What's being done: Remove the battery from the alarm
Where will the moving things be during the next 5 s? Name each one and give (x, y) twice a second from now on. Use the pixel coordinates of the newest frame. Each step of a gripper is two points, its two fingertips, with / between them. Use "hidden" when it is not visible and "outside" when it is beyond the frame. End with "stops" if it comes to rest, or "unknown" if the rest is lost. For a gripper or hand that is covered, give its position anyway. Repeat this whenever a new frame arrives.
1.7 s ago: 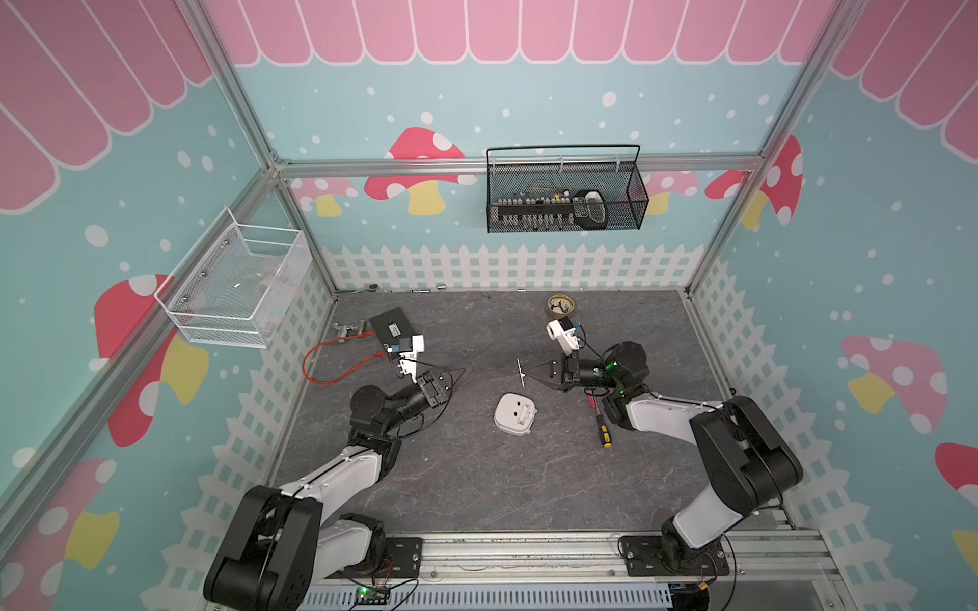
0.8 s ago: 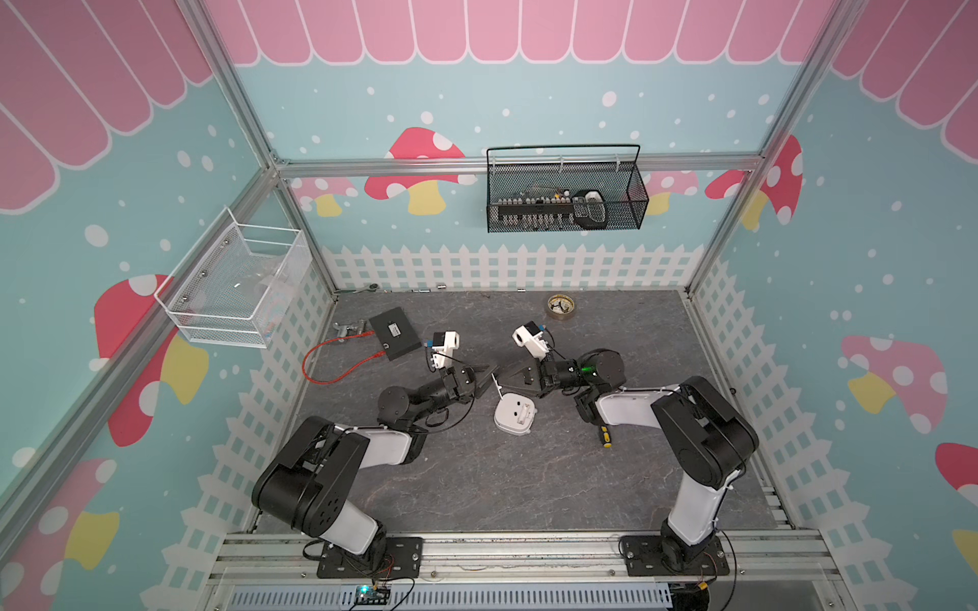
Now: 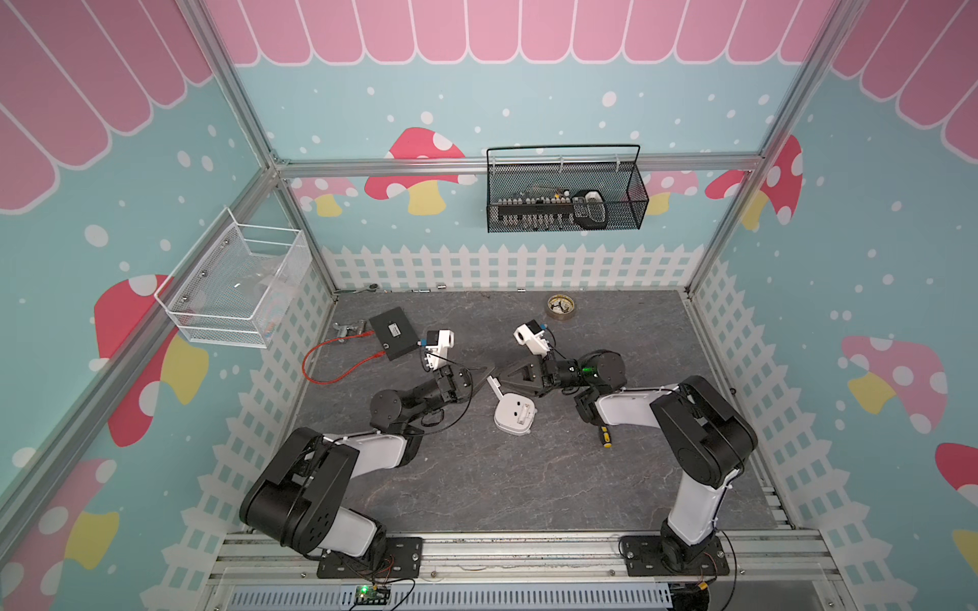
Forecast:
small white battery cover: (495, 386) (501, 377) (507, 368) (510, 373) (512, 379) (512, 382) (512, 382) (514, 382) (524, 385) (542, 402) (541, 404)
robot's left gripper: (495, 366)/(494, 366) (498, 344)/(498, 344) (503, 355)/(504, 355) (509, 359)/(509, 359) (512, 367)/(513, 367) (512, 367)/(513, 367) (512, 367)/(513, 368) (512, 368)/(513, 368) (505, 361)/(514, 364) (488, 393)/(513, 389) (487, 412)/(512, 405)
robot's right gripper: (501, 375)/(498, 379) (507, 347)/(505, 346) (526, 372)/(533, 364) (524, 387)/(531, 375) (517, 379)/(522, 367) (514, 380)/(516, 372) (512, 382)/(514, 378) (512, 382)/(513, 380) (519, 386)/(520, 385) (544, 401)/(546, 402) (539, 404)/(541, 405)

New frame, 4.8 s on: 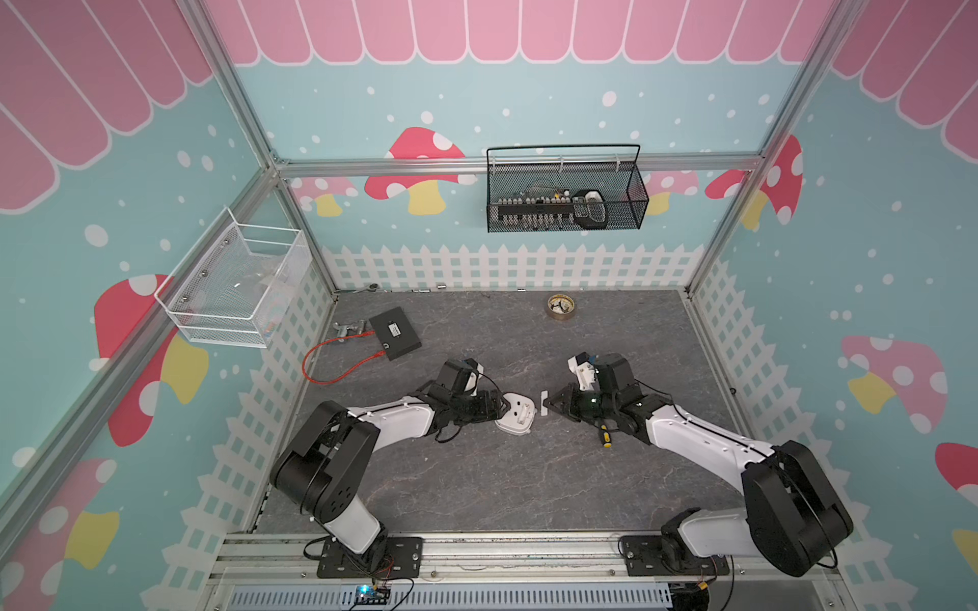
small white battery cover: (544, 403) (537, 405) (531, 407) (527, 414) (529, 419) stops
robot's left gripper: (484, 412)/(510, 406) (493, 414)/(511, 408) (499, 421)/(510, 415) stops
robot's right gripper: (545, 403)/(547, 404) (537, 403)/(539, 404) (532, 405)/(534, 406) (531, 413)/(533, 414) (531, 417)/(533, 418) (529, 417)/(531, 418) (525, 415)/(532, 419) (526, 414)/(537, 419) (536, 414)/(545, 418) stops

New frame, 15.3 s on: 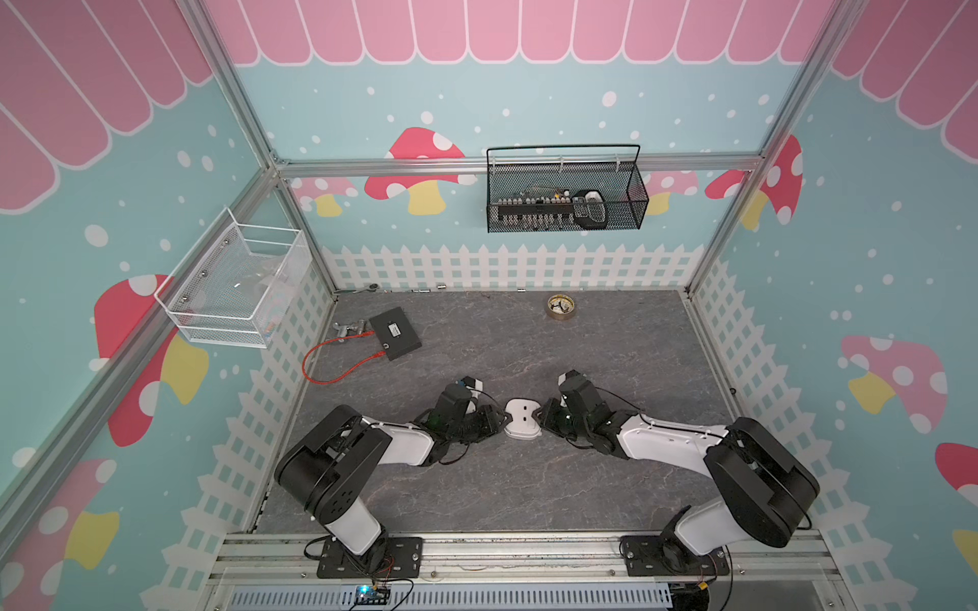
robot's left gripper: (500, 424)/(511, 418) (500, 424)/(511, 418) (500, 424)/(511, 419) (499, 425)/(511, 419) (501, 409)/(515, 403) (497, 412)/(517, 404) (491, 349)/(522, 362) (488, 359)/(500, 393) (519, 390)/(515, 430) (537, 394)/(533, 431) (531, 402)/(528, 438)
robot's right gripper: (533, 414)/(540, 417) (546, 412)/(547, 412) (530, 410)/(531, 410) (535, 405)/(541, 406) (555, 424)/(565, 429) (543, 421)/(553, 428) (555, 384)/(571, 387) (581, 391)/(608, 386) (580, 401)/(607, 394) (579, 403)/(605, 396) (576, 409)/(601, 401)

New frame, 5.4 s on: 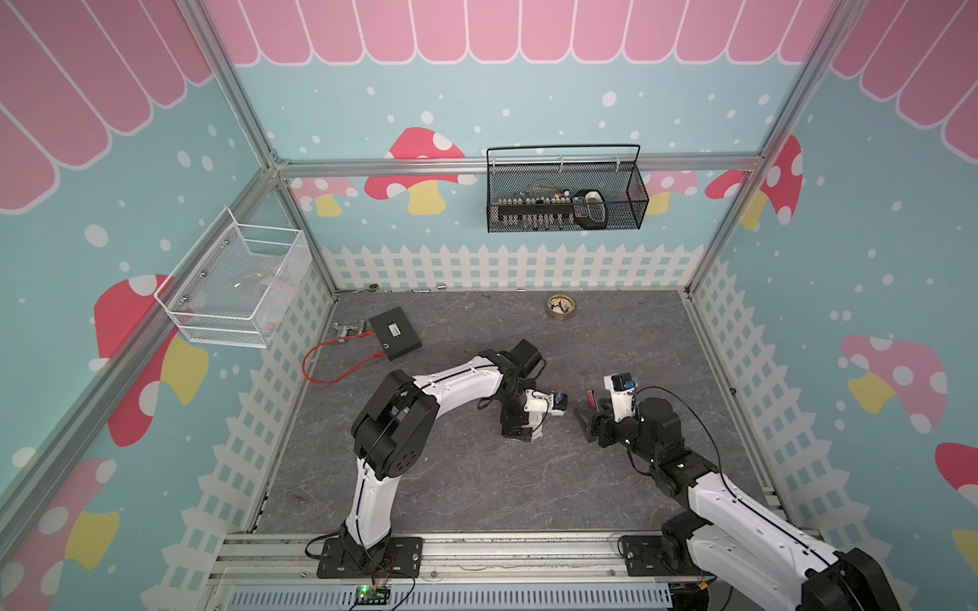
white square alarm clock: (524, 422) (524, 430) (536, 410) (518, 408) (498, 434) (495, 432) (497, 432) (496, 434) (498, 435) (504, 426) (512, 411)
small white battery cover: (535, 422) (535, 430) (545, 404) (525, 402) (505, 427) (503, 426) (503, 426) (502, 428) (500, 431) hidden hidden
robot's left gripper: (531, 405)/(528, 440) (529, 414)/(528, 445) (541, 383)/(546, 404) (523, 404)/(518, 409) (502, 426)/(491, 439) (505, 419)/(495, 428) (506, 419)/(496, 429) (505, 423)/(494, 431) (507, 421)/(497, 425) (492, 383)/(492, 398) (455, 349)/(480, 364)
robot's right gripper: (574, 410)/(599, 402) (575, 408)/(599, 401) (576, 396)/(600, 380) (562, 392)/(582, 356) (541, 436)/(539, 391) (520, 452)/(513, 407) (510, 443)/(501, 401) (505, 440)/(497, 413) (509, 440)/(504, 415) (520, 415)/(523, 401) (518, 405)/(525, 406)

